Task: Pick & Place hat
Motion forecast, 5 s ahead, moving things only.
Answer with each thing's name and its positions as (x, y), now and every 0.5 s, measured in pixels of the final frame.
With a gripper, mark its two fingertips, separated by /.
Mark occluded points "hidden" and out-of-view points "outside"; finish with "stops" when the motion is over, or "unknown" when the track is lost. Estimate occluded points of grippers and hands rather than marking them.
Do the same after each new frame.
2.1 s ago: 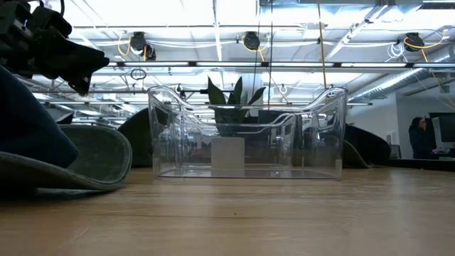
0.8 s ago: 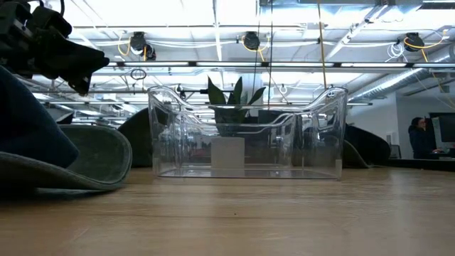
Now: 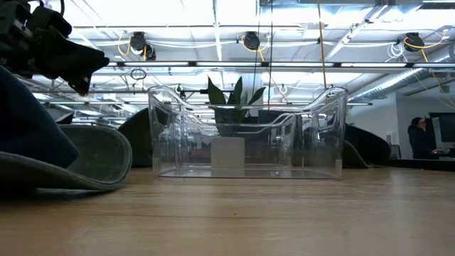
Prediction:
dark navy baseball cap: hidden hidden hidden (439, 90) (412, 76) (373, 55) (337, 37) (297, 20) (258, 4) hidden hidden
robot's right gripper: outside outside outside outside (420, 41)/(420, 41) (370, 40)/(370, 40) (346, 25)/(346, 25) outside outside outside outside

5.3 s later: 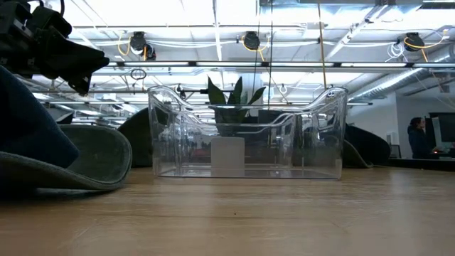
robot's left gripper: (110, 62)/(104, 56) (111, 56)/(106, 50) (111, 48)/(106, 41) (119, 5)/outside outside outside outside outside outside outside outside

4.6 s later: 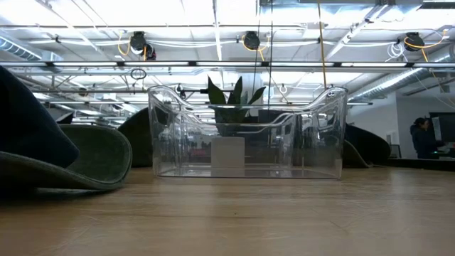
dark navy baseball cap: hidden hidden (243, 1) (227, 8) (214, 13) (213, 21) (217, 38) (237, 67) (239, 85) (234, 104) (230, 118)
robot's left gripper: outside outside outside outside outside outside (227, 2)/(228, 1) (245, 30)/(246, 29) (248, 46)/(249, 45) (245, 68)/(246, 66) (239, 87)/(240, 85)

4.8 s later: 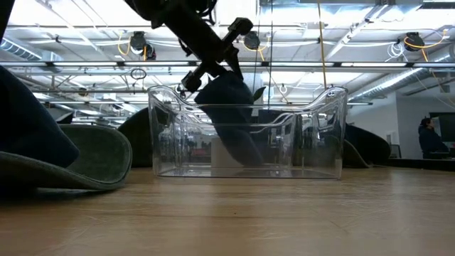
dark navy baseball cap: (229, 114) (233, 124) (237, 134) (238, 131) (240, 129) (223, 119) (205, 112) (207, 118) (208, 119) (208, 119) (211, 124)
robot's left gripper: (240, 81)/(242, 79) (242, 99)/(243, 97) (238, 112)/(240, 111) (237, 120)/(239, 119) (246, 112)/(253, 102) (236, 80)/(247, 61) (222, 79)/(234, 65) (206, 93)/(220, 82) (200, 59)/(209, 48) (226, 59)/(227, 58) (207, 100)/(207, 100)

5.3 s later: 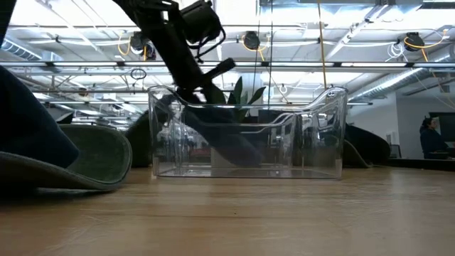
dark navy baseball cap: (220, 134) (230, 136) stops
robot's left gripper: (217, 120)/(217, 120) (223, 123)/(223, 123) (225, 84)/(227, 82) (234, 36)/(238, 28) (225, 7)/outside outside outside stops
robot's right gripper: outside outside outside outside outside (295, 5)/(298, 19) (331, 23)/(336, 32) (360, 47)/(361, 51) (346, 60)/(349, 59) (356, 100)/(356, 97) (359, 130)/(357, 123)

